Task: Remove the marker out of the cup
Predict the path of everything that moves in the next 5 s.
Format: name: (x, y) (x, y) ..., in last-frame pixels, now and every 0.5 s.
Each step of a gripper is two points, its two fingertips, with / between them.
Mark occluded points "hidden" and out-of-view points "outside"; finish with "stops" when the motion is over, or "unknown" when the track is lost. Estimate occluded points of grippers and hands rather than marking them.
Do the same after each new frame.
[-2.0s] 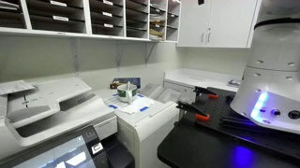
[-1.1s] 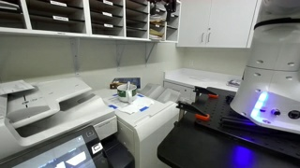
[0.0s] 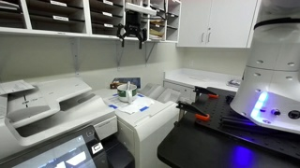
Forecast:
gripper: (139, 49)/(123, 47) (140, 56)/(125, 55) (141, 66)/(127, 66) (137, 75)/(124, 75) (134, 81)/(127, 82) (130, 86)/(122, 86) (129, 86)/(122, 86) (129, 86)/(124, 86) stops

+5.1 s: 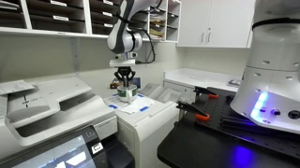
marker with orange-red cap: (127, 91) (127, 91) (127, 91) (127, 91) (127, 91) (126, 88) (128, 82) (137, 77) (145, 82) (143, 97) (141, 105)
gripper: (128, 86)/(125, 86) (128, 86)/(125, 86) (128, 86)/(125, 86) (128, 86)/(125, 86) (132, 90)/(123, 91) (127, 90)/(124, 90) (129, 82)/(126, 82) (139, 78)/(136, 78) (150, 85)/(146, 85) (146, 97)/(142, 97) (146, 93)/(136, 92)

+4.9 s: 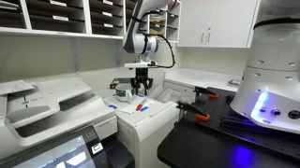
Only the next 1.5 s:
gripper: (146, 96)/(138, 95) (147, 82)/(133, 82) (149, 77)/(135, 78) (150, 76)/(136, 78)

